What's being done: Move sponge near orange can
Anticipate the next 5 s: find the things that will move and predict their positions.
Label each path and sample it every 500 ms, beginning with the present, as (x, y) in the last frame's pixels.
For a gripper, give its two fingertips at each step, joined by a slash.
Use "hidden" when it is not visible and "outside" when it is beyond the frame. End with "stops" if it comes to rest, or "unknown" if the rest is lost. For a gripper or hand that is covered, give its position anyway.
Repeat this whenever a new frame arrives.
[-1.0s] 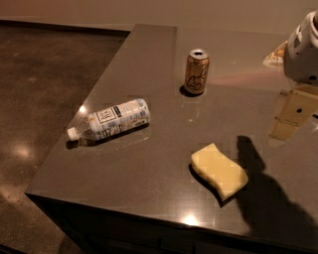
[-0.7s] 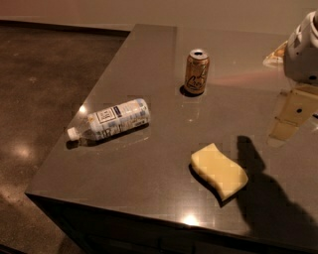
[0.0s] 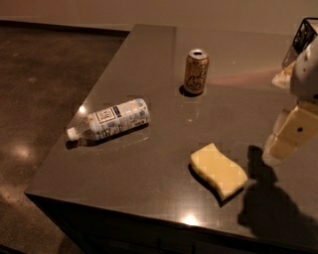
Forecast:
yellow sponge: (219, 171) (219, 171) (219, 171) (219, 171) (219, 171) (216, 167) (211, 144) (206, 121) (204, 106) (207, 101) (209, 99)
robot gripper: (268, 162)/(274, 82) (250, 193)/(265, 111) (230, 214)/(249, 133) (217, 217)/(239, 144) (209, 212)/(229, 153) (210, 191)/(223, 161) (205, 164)/(217, 139) (200, 137)/(211, 115) (198, 120)/(209, 100) (200, 114)/(211, 96) (202, 112)/(213, 94)

